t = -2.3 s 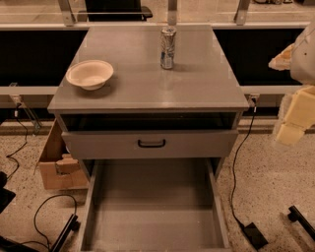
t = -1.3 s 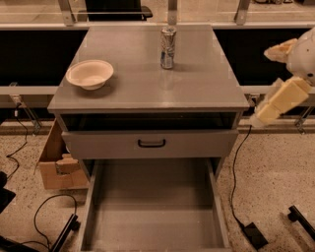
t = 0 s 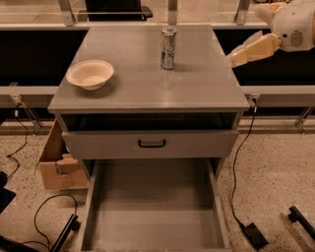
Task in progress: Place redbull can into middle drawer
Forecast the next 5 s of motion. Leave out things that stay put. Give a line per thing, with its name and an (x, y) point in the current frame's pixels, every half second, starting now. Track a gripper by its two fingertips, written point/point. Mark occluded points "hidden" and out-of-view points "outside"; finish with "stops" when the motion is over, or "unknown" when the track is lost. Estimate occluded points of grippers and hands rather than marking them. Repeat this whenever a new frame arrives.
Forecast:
slim silver and blue Red Bull can: (168, 48) (168, 48) (168, 48) (168, 48) (168, 48) (168, 47) (170, 46) (177, 42) (182, 43) (190, 77) (190, 121)
white robot gripper with yellow fingers: (227, 62)/(256, 10) (207, 61)/(239, 18) (186, 61)/(219, 28) (169, 60)/(200, 32) (157, 57)/(187, 31) (158, 45)/(173, 30) (159, 39)/(170, 29) (165, 35)/(177, 23) (169, 36)/(182, 21) (175, 73)/(188, 51) (173, 120)/(183, 96)

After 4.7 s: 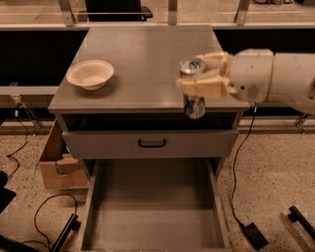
slim silver and blue Red Bull can: (193, 88) (189, 124) (185, 135) (177, 146) (165, 163) (150, 183) (141, 196) (137, 203) (136, 204) stops
white robot gripper with yellow fingers: (177, 85)/(190, 61) (172, 124)/(182, 100) (170, 137)/(178, 113) (163, 148)/(171, 126) (152, 165)/(160, 146) (140, 186)/(147, 169) (132, 199)/(139, 182) (128, 204)/(135, 188) (126, 205)/(133, 190) (126, 208)/(134, 187) (127, 217)/(139, 180)

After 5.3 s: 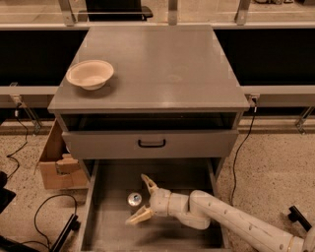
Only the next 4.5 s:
white robot gripper with yellow fingers: (127, 223)/(142, 175) (127, 223)/(143, 174) (134, 230)/(153, 178) (137, 247)/(155, 207) (137, 250)/(154, 221) (135, 250)/(152, 227) (136, 250)/(157, 220) (155, 238)/(177, 195) (175, 224)/(198, 170) (188, 215)/(212, 153)

